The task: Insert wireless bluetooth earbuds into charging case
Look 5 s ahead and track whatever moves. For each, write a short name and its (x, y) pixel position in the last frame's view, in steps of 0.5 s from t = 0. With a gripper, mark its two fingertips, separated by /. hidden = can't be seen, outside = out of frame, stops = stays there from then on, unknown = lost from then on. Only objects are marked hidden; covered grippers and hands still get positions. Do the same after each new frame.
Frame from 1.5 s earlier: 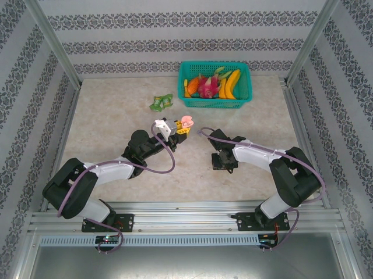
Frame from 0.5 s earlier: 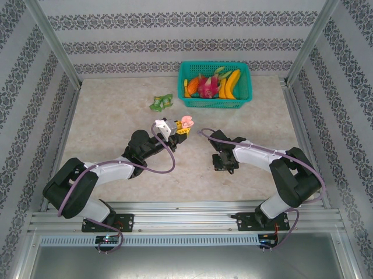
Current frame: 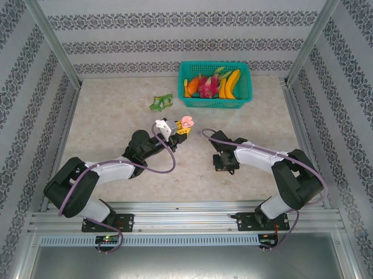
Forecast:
robot's right gripper: (219, 166)/(222, 166) (219, 156)/(221, 156) (216, 127)/(218, 127) (203, 110)/(206, 110) (194, 111)/(197, 111) (192, 115)/(194, 115) (192, 116)/(194, 116) (191, 118)/(192, 117) (189, 118)/(195, 116) (200, 107)/(208, 106) (193, 106)/(200, 107)

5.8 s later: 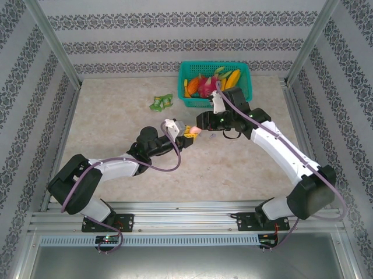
pink charging case: (195, 130) (163, 120) hidden hidden (153, 137) (153, 137) (153, 137) (153, 137) (153, 137) hidden hidden
robot's left gripper: (195, 130)/(197, 133) (164, 122)/(167, 122) (156, 138)/(158, 137) (152, 139)/(156, 137) (146, 140)/(159, 132) (135, 125)/(151, 116) (131, 116)/(147, 108) (132, 117)/(147, 106) (144, 126)/(157, 115) (156, 137)/(170, 126) (159, 140)/(173, 129)
robot's right gripper: (196, 122)/(201, 122) (206, 132)/(214, 133) (190, 134)/(201, 135) (177, 133)/(192, 134) (172, 127)/(188, 130) (172, 132)/(187, 134) (175, 133)/(186, 135) (179, 137)/(188, 138) (195, 152)/(204, 152) (198, 160)/(211, 161) (198, 160)/(209, 161)

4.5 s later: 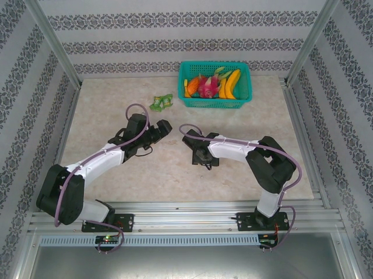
robot's left gripper: (156, 137)/(170, 127) (159, 140)/(173, 129) (161, 143)/(176, 132) (161, 143)/(176, 132) (162, 145)/(177, 134) (163, 147)/(178, 140) (173, 150)/(184, 148) (186, 151)/(194, 150) (192, 145)/(198, 145) (193, 143)/(198, 142) (193, 141)/(197, 140)
robot's right gripper: (198, 160)/(211, 161) (198, 160)/(209, 161) (198, 160)/(211, 163) (198, 159)/(211, 163) (199, 159)/(209, 162) (197, 153)/(206, 157) (196, 142)/(204, 147) (192, 136)/(199, 142) (191, 136)/(198, 142) stops

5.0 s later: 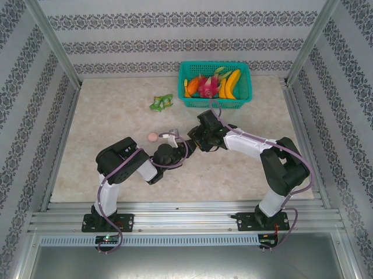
robot's left gripper: (193, 141)/(197, 140) (194, 140)/(196, 140) (196, 140)/(198, 140) (199, 139)/(200, 139) (202, 140)/(203, 140) (201, 138)/(202, 139) (201, 136)/(202, 137) stops
robot's right gripper: (190, 136)/(195, 143) (190, 136)/(195, 143) (202, 119)/(210, 130) (209, 135)/(218, 139) (204, 138)/(211, 139) (206, 138)/(213, 140) (210, 137)/(216, 138) (208, 138)/(212, 139) (205, 137)/(209, 137) (204, 137)/(207, 137) (203, 134)/(205, 135)

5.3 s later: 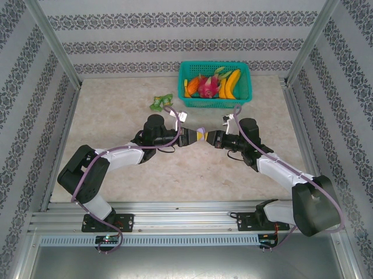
purple charging case: (201, 134) (202, 132) (201, 126) (199, 124) (195, 130) (194, 132) (194, 133) (194, 133) (191, 136) (187, 131) (182, 120)
robot's left gripper: (201, 134)/(203, 135) (199, 133)/(204, 135) (187, 114)/(198, 121) (185, 117)/(193, 124) (187, 129)/(192, 133) (190, 133)/(194, 135) (192, 134)/(194, 136) (192, 135)/(193, 136) (190, 140)/(192, 141) (187, 125)/(189, 126) (182, 121)/(184, 123)
robot's right gripper: (203, 135)/(204, 135) (205, 134)/(205, 134) (205, 125)/(205, 125) (203, 123)/(203, 123) (199, 128)/(199, 128) (197, 129)/(197, 129) (196, 130)/(196, 130) (197, 130)/(197, 130) (199, 129)/(205, 125) (206, 124)/(215, 124) (201, 126)/(211, 127)

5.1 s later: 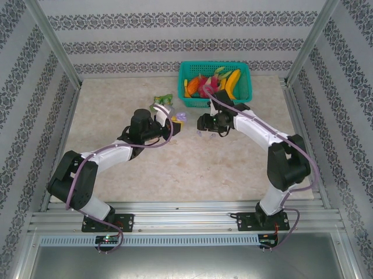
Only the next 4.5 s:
purple charging case: (181, 117) (179, 109) (180, 106) (181, 105) (181, 105) (181, 105) (182, 104) (182, 104) (186, 102) (190, 97)
robot's left gripper: (181, 120)/(183, 122) (180, 112)/(182, 114) (181, 109)/(184, 112) (182, 108)/(185, 110) (183, 107)/(185, 110) (183, 108)/(185, 110) (183, 107)/(185, 110) (183, 107)/(185, 110) (186, 106)/(188, 109) (190, 100)/(192, 103)
robot's right gripper: (199, 126)/(208, 127) (193, 129)/(202, 128) (194, 130)/(202, 129) (195, 132)/(202, 131) (195, 133)/(201, 131) (196, 132)/(200, 131) (199, 133)/(201, 132) (205, 120)/(208, 120) (212, 97)/(215, 97) (203, 82)/(207, 81)

